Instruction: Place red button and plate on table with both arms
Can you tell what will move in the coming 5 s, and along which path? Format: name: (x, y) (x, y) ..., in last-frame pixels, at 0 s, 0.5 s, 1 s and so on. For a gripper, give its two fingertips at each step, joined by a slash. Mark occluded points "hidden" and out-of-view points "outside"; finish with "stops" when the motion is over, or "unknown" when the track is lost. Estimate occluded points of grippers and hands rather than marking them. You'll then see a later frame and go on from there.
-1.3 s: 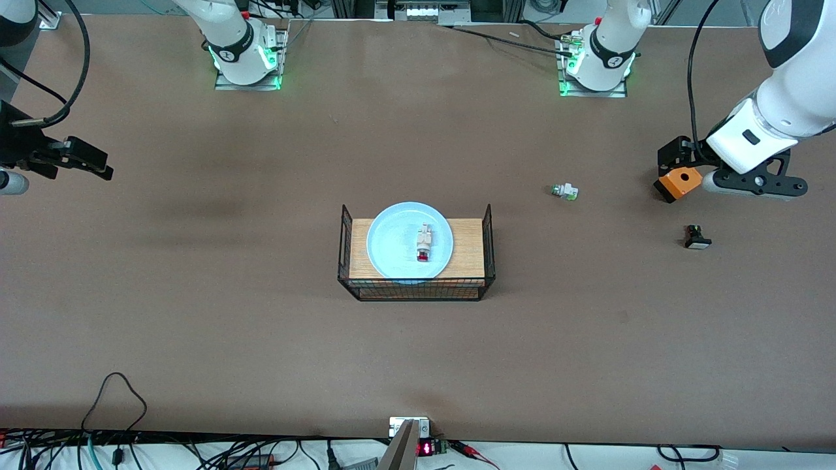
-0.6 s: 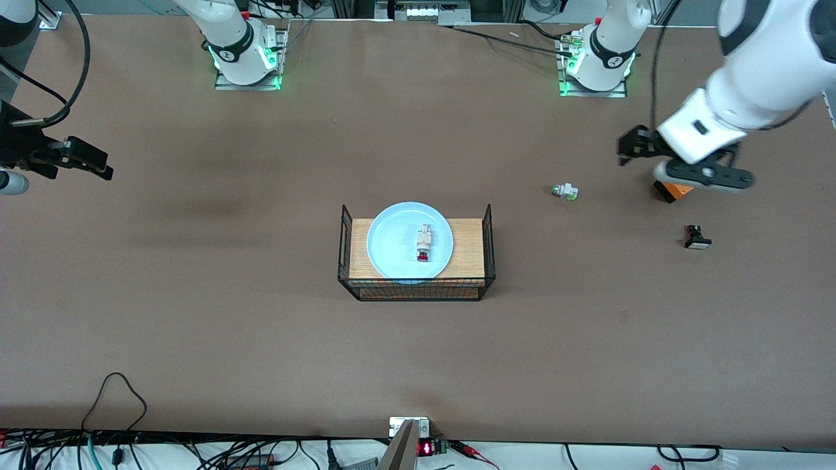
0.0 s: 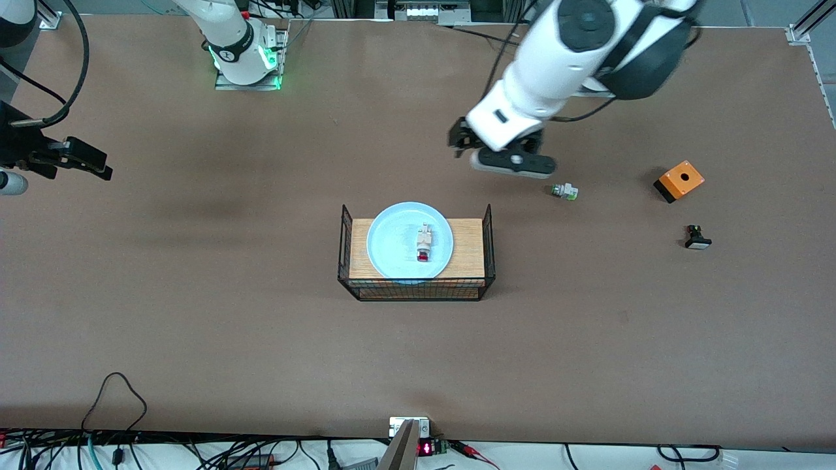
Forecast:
red button with white body: (423, 243) (423, 243) (423, 243) (423, 243) (426, 243) (446, 221) (550, 206) hidden hidden (644, 252) hidden
robot's left gripper: (457, 154)/(501, 160) (402, 193)/(444, 201) (404, 232)/(444, 234) (403, 234)/(440, 235) (413, 237)/(427, 237) (436, 214)/(451, 213) (537, 189)/(554, 190) (626, 224)/(641, 229) (641, 241)/(654, 246) (640, 244)/(657, 251) (635, 223)/(674, 236)
robot's right gripper: (57, 174)/(107, 176) (57, 175)/(108, 176) (58, 175)/(108, 176) (58, 175)/(108, 177) (57, 176)/(108, 177) (58, 176)/(108, 177) (58, 176)/(108, 177) (58, 176)/(109, 177) (87, 180)/(136, 183) (238, 167)/(276, 187) (337, 190)/(361, 220)

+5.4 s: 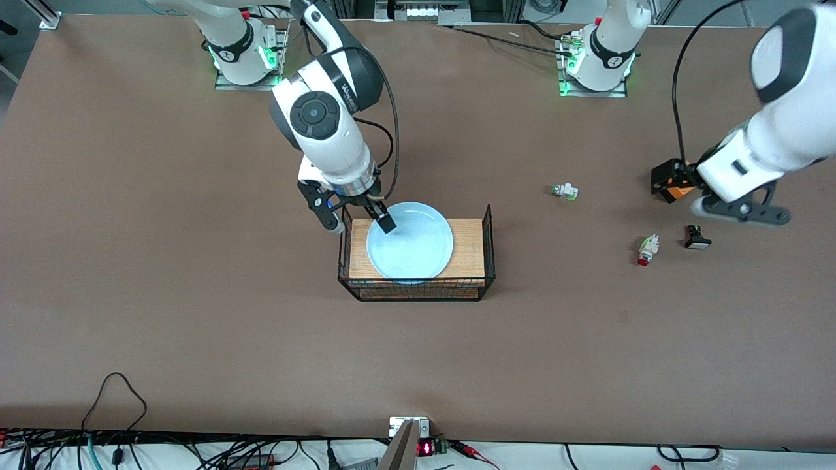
light blue plate: (410, 243) (411, 243) (411, 243) (409, 244) (392, 234) (366, 228) (276, 229) (225, 232) (219, 232) (226, 230) (229, 231)
robot's left gripper: (654, 189)/(700, 197) (665, 168)/(714, 173) stops
robot's right gripper: (366, 197)/(387, 227) (370, 203)/(389, 229) (380, 218)/(383, 221) (383, 217)/(384, 218) (361, 200)/(361, 201) (336, 189)/(337, 190) (219, 211)/(220, 212) (170, 220)/(171, 220) (177, 230)/(178, 230) (187, 228)/(193, 227) (157, 226)/(189, 226)

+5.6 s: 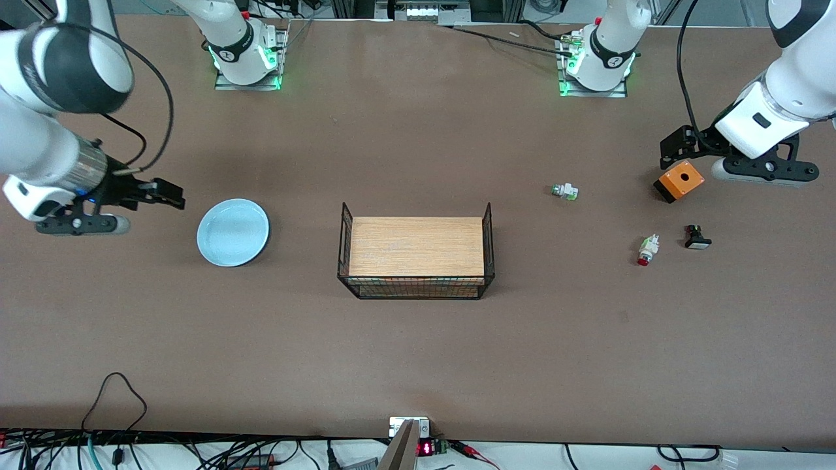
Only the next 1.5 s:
robot's right gripper: (137, 206)/(180, 205) (69, 186)/(121, 188) (58, 174)/(108, 177) (57, 166)/(108, 169)

